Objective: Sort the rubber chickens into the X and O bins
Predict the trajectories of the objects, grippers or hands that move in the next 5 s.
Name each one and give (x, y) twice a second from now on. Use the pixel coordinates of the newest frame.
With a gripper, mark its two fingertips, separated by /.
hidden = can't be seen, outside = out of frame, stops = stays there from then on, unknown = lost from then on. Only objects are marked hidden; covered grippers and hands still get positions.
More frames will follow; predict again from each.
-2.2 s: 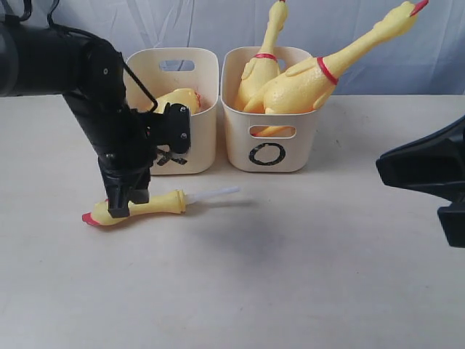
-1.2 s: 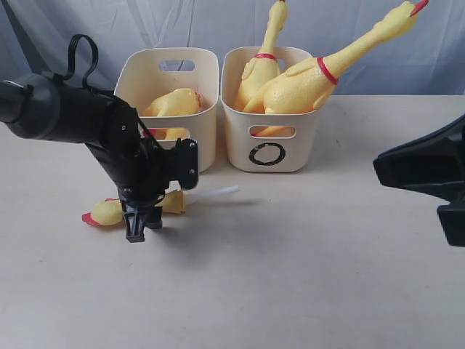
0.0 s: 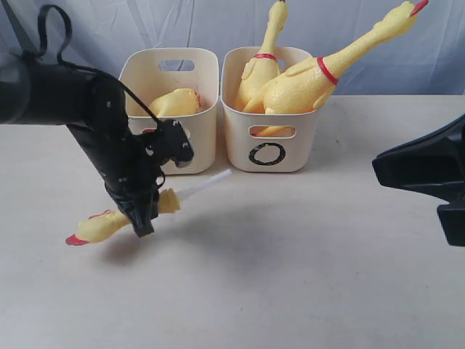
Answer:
rubber chicken head with white tube: (136, 213) (146, 107) (153, 38) (161, 66) (156, 90) (152, 99) (148, 101) stops
robot's left gripper: (151, 206)/(154, 218) (156, 55)/(167, 64) (162, 19)/(173, 25) (175, 62)/(184, 67) (155, 68)/(169, 76) (148, 62)/(170, 74) (133, 28)/(144, 33) (105, 50)/(108, 51) (67, 76)/(71, 77) (28, 59)/(33, 60) outside
robot's right gripper: (377, 168)/(377, 168) (377, 168)/(377, 168) (374, 168)/(374, 167) (371, 167)/(371, 167) (370, 167)/(371, 167) (370, 167)/(370, 166) (370, 166)/(370, 166) (370, 166)/(370, 166) (370, 166)/(370, 166) (370, 166)/(370, 166) (433, 131)/(433, 130)

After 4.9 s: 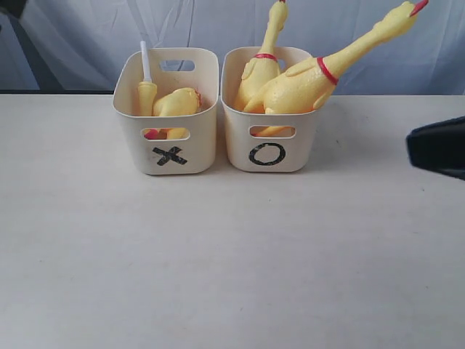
robot's right gripper: (411, 144)/(411, 144) outside outside outside outside outside outside outside outside outside outside

